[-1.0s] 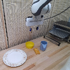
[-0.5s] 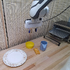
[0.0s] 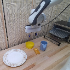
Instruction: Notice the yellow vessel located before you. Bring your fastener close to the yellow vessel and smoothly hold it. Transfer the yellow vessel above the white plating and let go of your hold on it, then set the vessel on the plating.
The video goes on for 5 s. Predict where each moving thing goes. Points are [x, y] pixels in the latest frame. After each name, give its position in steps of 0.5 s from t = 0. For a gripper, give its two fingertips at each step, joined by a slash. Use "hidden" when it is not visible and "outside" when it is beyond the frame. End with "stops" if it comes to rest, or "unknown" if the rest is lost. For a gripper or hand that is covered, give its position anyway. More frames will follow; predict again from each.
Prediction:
yellow bowl: [30, 45] [30, 45] [30, 45] [30, 45] [30, 44] [29, 43] [29, 41] [27, 36] [21, 37] [19, 44] [16, 51]
gripper: [36, 35]/[30, 36] [35, 40]/[30, 41] [36, 44]/[31, 45] [36, 44]/[32, 45] [34, 42]/[32, 43] [34, 41]/[34, 41] [34, 38]/[34, 38] [32, 32]/[32, 33] [26, 33]/[26, 33] [19, 40]/[19, 40] [20, 48]/[20, 48]

